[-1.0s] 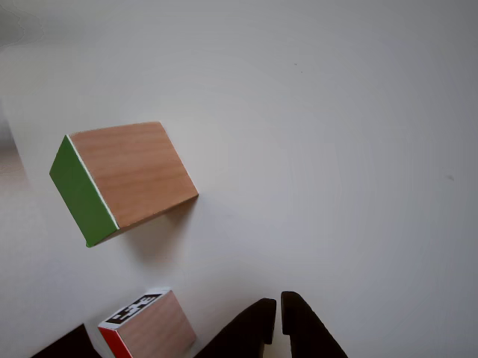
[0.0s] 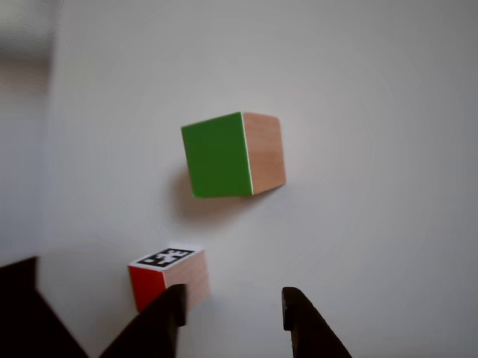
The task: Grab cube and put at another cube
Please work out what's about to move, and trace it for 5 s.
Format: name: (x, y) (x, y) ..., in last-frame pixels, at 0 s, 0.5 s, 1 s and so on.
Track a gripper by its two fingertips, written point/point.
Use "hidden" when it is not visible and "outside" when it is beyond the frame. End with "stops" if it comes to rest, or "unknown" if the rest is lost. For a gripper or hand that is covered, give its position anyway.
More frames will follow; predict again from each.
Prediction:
green-topped wooden block: (236, 156) (226, 186) (205, 230) (181, 254) (187, 282) (199, 288) (202, 294) stops
black gripper: (180, 285)/(289, 288) (63, 303)/(289, 288) (62, 303)/(289, 288) (61, 304)/(289, 288) (62, 304)/(289, 288) (90, 297)/(289, 288) (114, 293)/(289, 288) (123, 292)/(289, 288) stops

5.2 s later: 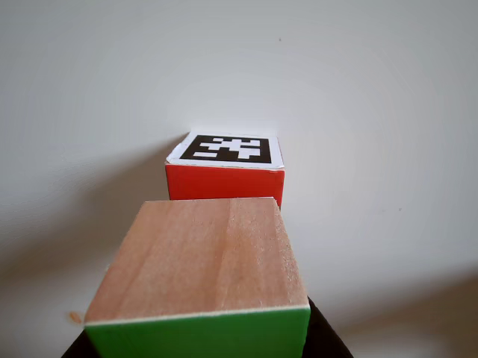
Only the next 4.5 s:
green-topped wooden block: (203, 295) (203, 295) (180, 252) (157, 209) (155, 191) (238, 280) (197, 330) (91, 351) (57, 357) (61, 357)
black gripper: (123, 292)/(289, 288) (123, 292)/(289, 288) (105, 295)/(289, 288) (87, 298)/(289, 288) (98, 300)/(289, 288) (221, 300)/(287, 291) (262, 298)/(287, 292) (264, 298)/(287, 292) (270, 299)/(287, 292) (270, 298)/(287, 292)

